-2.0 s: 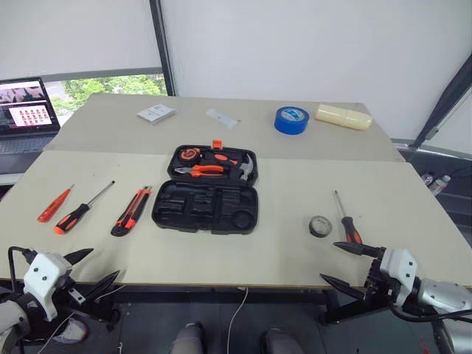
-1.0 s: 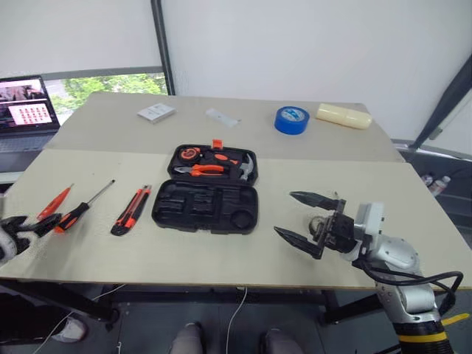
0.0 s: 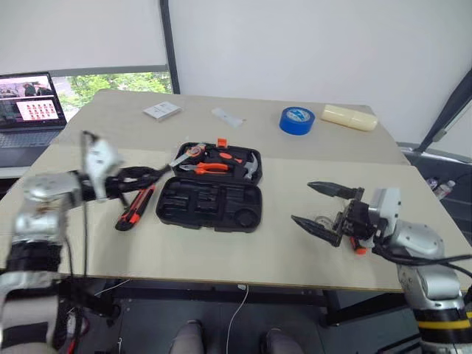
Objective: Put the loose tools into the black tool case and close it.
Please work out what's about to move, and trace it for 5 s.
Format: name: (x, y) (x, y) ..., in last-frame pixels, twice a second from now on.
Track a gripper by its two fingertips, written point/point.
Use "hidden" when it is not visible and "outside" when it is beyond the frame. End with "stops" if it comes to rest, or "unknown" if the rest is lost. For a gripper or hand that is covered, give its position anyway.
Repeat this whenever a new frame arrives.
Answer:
black and orange screwdriver: (157, 175) (193, 185) (202, 187) (202, 188) (204, 188) (206, 189) (205, 190) (203, 191) (200, 192) (192, 192) (195, 190)
black and orange screwdriver: (353, 226) (351, 225) (351, 225) (351, 225) (353, 226) (353, 226) (353, 227) (354, 227) (338, 209) (284, 177) (220, 194)
orange voltage tester pen: hidden (55, 201) (56, 201) (56, 201) (58, 200) (58, 201) (58, 202) (58, 204) (55, 207) (45, 212) (47, 208)
orange and black utility knife: (136, 208) (133, 209) (133, 208) (132, 209) hidden (135, 208) (135, 209) (134, 210) (131, 212) (124, 214) (126, 213)
black electrical tape roll: (324, 226) (321, 226) (322, 226) (322, 226) (323, 227) (323, 227) (323, 228) (323, 228) (320, 227) (314, 224) (319, 227)
black tool case: (211, 187) (208, 188) (209, 188) (209, 188) (211, 188) (211, 189) (210, 190) (210, 191) (207, 191) (200, 191) (203, 190)
left gripper: (157, 171)/(156, 178) (188, 182)/(186, 188) (198, 181)/(196, 189) (203, 172)/(198, 176) (207, 179)/(204, 182) (208, 181)/(204, 185) (204, 197)/(204, 214) (200, 213)/(204, 243) (186, 215)/(195, 247) (152, 207)/(171, 230) (124, 209)/(150, 225)
right gripper: (307, 184)/(291, 216) (312, 185)/(296, 215) (316, 184)/(298, 214) (321, 187)/(302, 215) (329, 191)/(307, 216) (351, 201)/(325, 222) (351, 213)/(334, 226) (351, 225)/(342, 231) (336, 210)/(332, 216) (279, 175)/(280, 185) (222, 191)/(222, 198)

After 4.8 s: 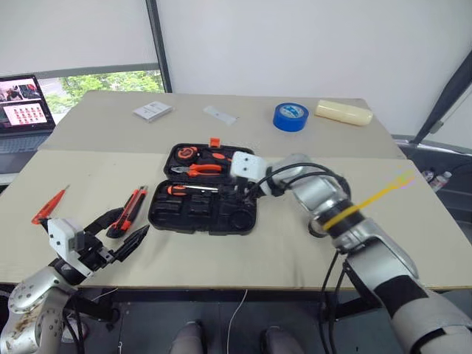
black and orange screwdriver: (223, 192) (217, 197) (215, 198) (214, 199) (215, 200) (217, 199) (223, 200) (220, 201) (223, 200) stops
orange voltage tester pen: (49, 207) (44, 209) (44, 209) (44, 209) (42, 211) (44, 210) (51, 206) (44, 206) (47, 206) (138, 203) (194, 201)
left gripper: (124, 209)/(150, 225) (124, 209)/(151, 225) (125, 209)/(153, 224) (127, 209)/(155, 223) (108, 214)/(138, 226) (43, 264)/(54, 261) (22, 219)/(30, 215) (46, 206)/(66, 204) (44, 207)/(54, 209) (133, 200)/(134, 209) (187, 202)/(184, 208)
right gripper: (224, 190)/(223, 196) (220, 194)/(220, 201) (214, 195)/(214, 201) (207, 195)/(208, 200) (208, 187)/(206, 195) (271, 192)/(258, 218) (281, 176)/(263, 208) (269, 163)/(251, 201) (282, 167)/(262, 203) (284, 177)/(272, 215) (288, 190)/(278, 228)

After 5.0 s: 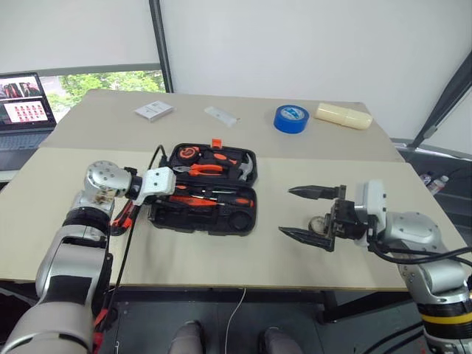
orange voltage tester pen: (194, 201) (187, 193) (186, 198) (186, 199) (186, 199) (186, 199) (186, 199) (186, 199) (185, 200) (184, 201) (178, 203)
left gripper: (187, 202)/(184, 208) (182, 196)/(181, 203) (182, 200)/(181, 205) (182, 196)/(180, 205) (184, 185)/(181, 192) (187, 181)/(183, 185) (189, 183)/(185, 187) (190, 185)/(187, 190) (188, 193)/(185, 197) (187, 196)/(184, 200) (144, 181)/(153, 194)
right gripper: (288, 190)/(278, 228) (296, 195)/(285, 232) (297, 196)/(286, 233) (297, 198)/(286, 235) (295, 199)/(284, 234) (293, 199)/(281, 235) (292, 201)/(280, 236) (291, 203)/(278, 237) (290, 203)/(277, 237) (289, 203)/(277, 236) (296, 199)/(280, 233)

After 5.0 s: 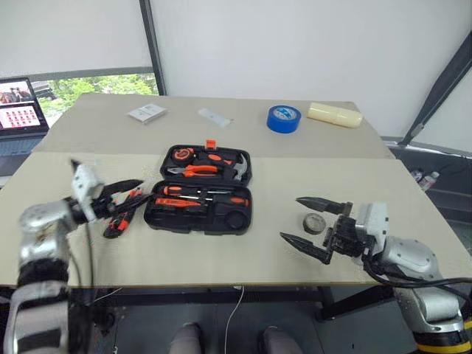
black and orange screwdriver: (193, 191) (202, 190) (198, 190) (198, 190) (202, 189) (202, 189) (200, 190) stops
orange voltage tester pen: (178, 203) (187, 200) stops
orange and black utility knife: (124, 213) (134, 208) (130, 210) (128, 208) (169, 205) (193, 210) (192, 216) stops
left gripper: (144, 181)/(153, 194) (28, 260)/(63, 263) (101, 227)/(116, 229) (128, 212)/(137, 214) (161, 210)/(169, 215) (181, 211)/(185, 220) (178, 211)/(180, 222) (182, 210)/(179, 220) (195, 210)/(185, 218) (199, 213)/(188, 222) (186, 219)/(184, 240)
right gripper: (296, 199)/(280, 233) (296, 206)/(283, 243) (292, 195)/(280, 233) (289, 194)/(278, 232) (296, 200)/(287, 237) (302, 205)/(292, 242) (303, 206)/(293, 243) (304, 206)/(293, 242) (305, 206)/(292, 240) (311, 209)/(298, 241) (342, 226)/(325, 255)

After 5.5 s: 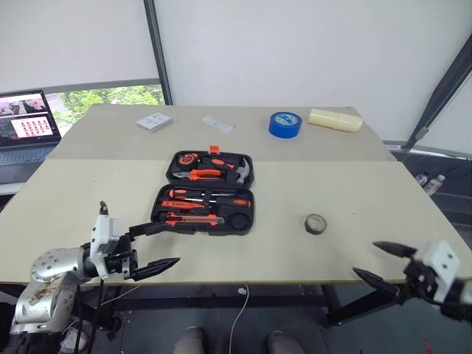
orange voltage tester pen: (184, 204) (184, 205) (180, 206) (180, 206) (182, 205) (180, 205) (180, 205) (181, 205) (178, 206) (176, 206) (174, 206)
black electrical tape roll: (316, 224) (319, 227) (304, 225) (261, 221) (240, 218) (233, 219) (229, 221) (232, 220) (235, 219) (238, 219) (232, 215)
left gripper: (173, 226)/(181, 258) (188, 228)/(196, 260) (185, 226)/(196, 258) (175, 226)/(189, 257) (173, 228)/(187, 258) (163, 218)/(172, 236) (161, 219)/(171, 240) (168, 227)/(183, 259) (171, 229)/(185, 260) stops
right gripper: (372, 243)/(353, 268) (331, 226)/(321, 251) (300, 224)/(296, 237) (258, 223)/(254, 230) (237, 217)/(235, 230) (254, 207)/(251, 229) (247, 208)/(244, 236) (231, 217)/(228, 237) (235, 223)/(232, 229) (238, 223)/(235, 229) (231, 218)/(227, 225)

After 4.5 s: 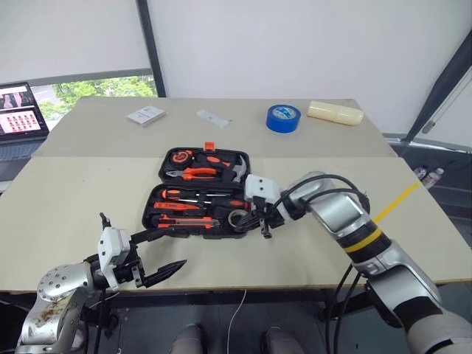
black and orange screwdriver: (192, 194) (189, 194) (187, 194) (190, 194) (192, 193) (192, 193) (191, 194) (198, 200) (209, 207) (219, 212) (230, 217)
black and orange screwdriver: (218, 202) (216, 202) (214, 202) (216, 202) (219, 201) (219, 202) (218, 202) (226, 209) (238, 216) (249, 221) (260, 225)
orange voltage tester pen: (176, 206) (174, 206) (171, 206) (174, 206) (176, 205) (177, 205) (175, 206) (182, 213) (195, 221) (205, 226) (216, 231)
orange and black utility knife: (184, 222) (181, 222) (179, 223) (182, 222) (184, 221) (184, 221) (183, 222) (191, 230) (203, 239) (214, 244) (226, 250)
black electrical tape roll: (238, 219) (232, 215) (225, 210) (227, 216) (235, 221) (234, 223) (233, 224) (242, 231) (257, 239) (269, 244) (282, 250)
black tool case: (199, 193) (196, 193) (194, 193) (197, 193) (199, 192) (200, 193) (199, 193) (206, 199) (218, 206) (229, 211) (240, 216)
left gripper: (173, 229)/(187, 260) (173, 230)/(187, 260) (173, 230)/(187, 260) (170, 232)/(184, 263) (167, 235)/(182, 266) (160, 228)/(175, 256) (144, 197)/(151, 209) (156, 188)/(155, 191) (170, 192)/(171, 196) (171, 188)/(178, 193) (172, 184)/(186, 189)
right gripper: (238, 223)/(235, 229) (231, 218)/(227, 225) (224, 214)/(220, 221) (228, 220)/(224, 227) (236, 223)/(233, 231) (237, 209)/(237, 223) (250, 191)/(250, 199) (258, 192)/(259, 196) (270, 195)/(268, 201) (290, 191)/(281, 198) (310, 187)/(294, 196)

